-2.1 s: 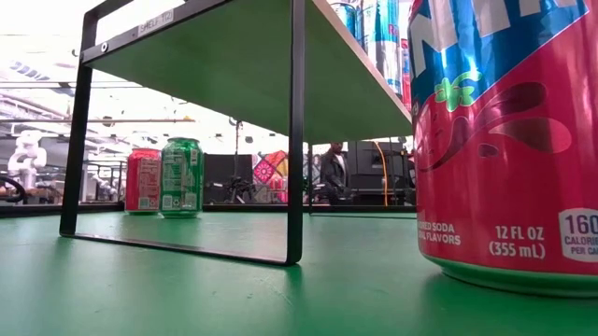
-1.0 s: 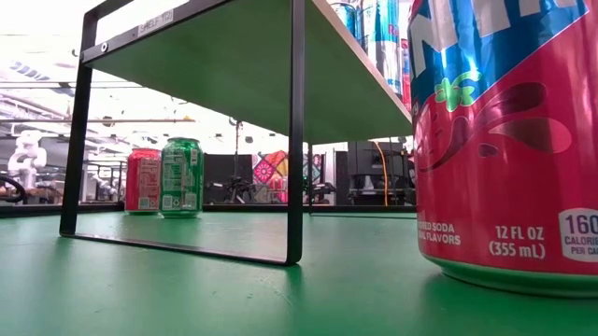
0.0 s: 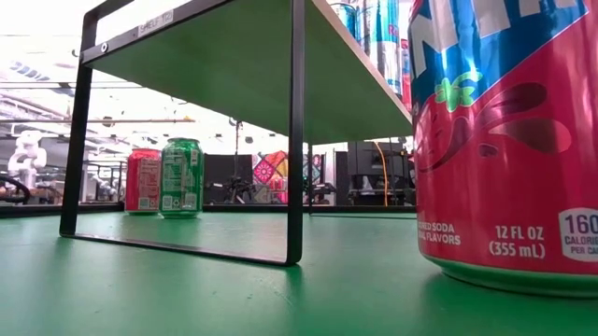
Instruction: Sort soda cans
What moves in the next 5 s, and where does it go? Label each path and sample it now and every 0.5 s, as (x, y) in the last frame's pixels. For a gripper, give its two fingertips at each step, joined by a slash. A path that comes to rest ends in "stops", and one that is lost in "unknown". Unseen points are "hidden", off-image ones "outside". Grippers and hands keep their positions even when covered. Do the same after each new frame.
green soda can: (181, 177) (181, 177) (181, 177) (181, 177) (181, 177) (181, 177) (181, 177) (181, 177) (181, 177) (166, 154) (132, 150)
black robot gripper: outside outside outside outside (154, 71)/(178, 62) (160, 96)/(183, 90) (166, 122)/(188, 118) (173, 146)/(194, 144) (175, 156)/(194, 156) (160, 137)/(176, 135) (132, 134)/(136, 129)

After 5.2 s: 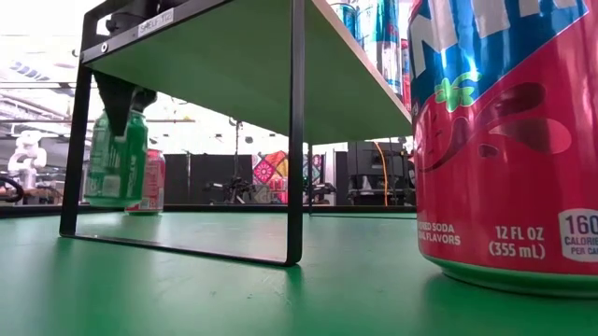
green soda can: (117, 158) (122, 164) (128, 171) stops
black robot gripper: (121, 142)/(118, 136) (104, 114)/(93, 105) (88, 86)/(69, 73) (17, 22)/(11, 25) outside outside outside outside outside outside outside

